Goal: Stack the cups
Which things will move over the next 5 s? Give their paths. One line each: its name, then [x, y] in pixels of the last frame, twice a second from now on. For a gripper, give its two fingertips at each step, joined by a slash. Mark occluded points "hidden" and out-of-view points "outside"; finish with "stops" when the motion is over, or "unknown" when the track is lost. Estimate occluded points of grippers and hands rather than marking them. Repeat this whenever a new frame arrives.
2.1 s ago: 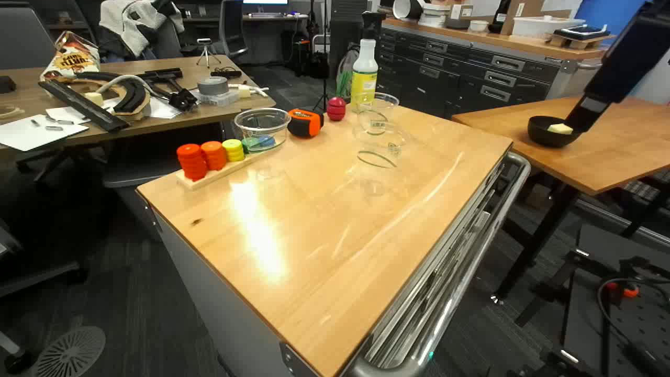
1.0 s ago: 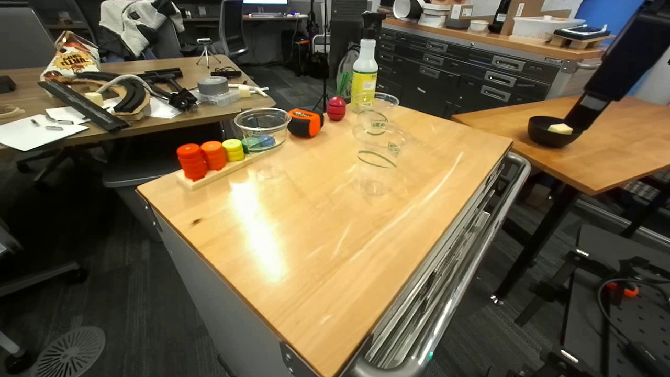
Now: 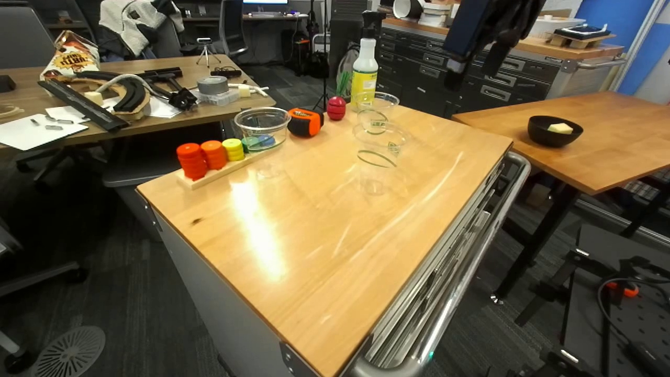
clear plastic cup with green stripe: [378, 157] [378, 157] [378, 157] [378, 157] [379, 156] [377, 141] [377, 89] [379, 62] [377, 70] [373, 82] [372, 99]
gripper: [487, 75]/[452, 91] [442, 108]/[409, 124] [425, 121]/[392, 138] [416, 132]/[388, 145] [402, 142]/[393, 146] [396, 141]/[393, 141] [400, 74]/[397, 74] [408, 49]/[405, 49] [394, 64]/[391, 64] [393, 74]/[390, 74] [392, 92]/[390, 92]

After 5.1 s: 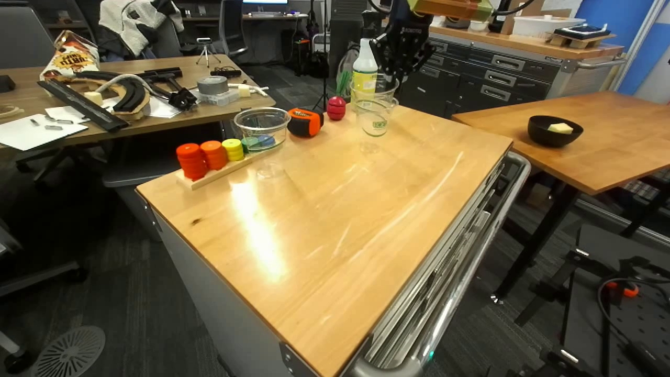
clear plastic cup with green stripe: [372, 104] [374, 109] [375, 115] [377, 119] [377, 118] [376, 116] [366, 113] [342, 34] [307, 37] [271, 47] [262, 65]
clear plastic cup with green logo: [375, 124] [375, 124] [376, 124] [376, 125] [376, 124] [376, 123] [367, 120] [342, 43] [307, 47] [272, 57] [264, 74]
gripper: [394, 94]/[389, 95] [404, 85]/[377, 84] [412, 80]/[375, 79] [418, 98]/[382, 100] [411, 114]/[390, 117] [394, 108]/[391, 108] [385, 102]/[382, 102] [368, 20]/[364, 19] outside [292, 33]/[288, 32] [280, 47]/[276, 46]

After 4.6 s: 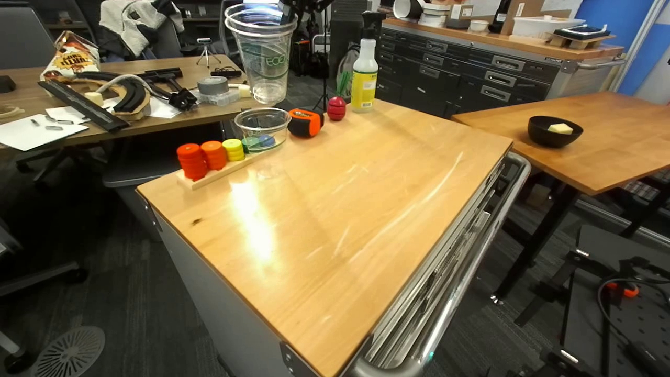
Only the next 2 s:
clear plastic cup with green stripe: [264, 49] [262, 69] [260, 88] [261, 98] [275, 125]
clear plastic cup with green logo: [265, 59] [263, 78] [262, 97] [263, 107] [275, 131]
gripper: [289, 37]/[285, 36] [279, 50]/[275, 50] [281, 76]/[277, 76] [282, 89]/[279, 89] [289, 87]/[271, 85]

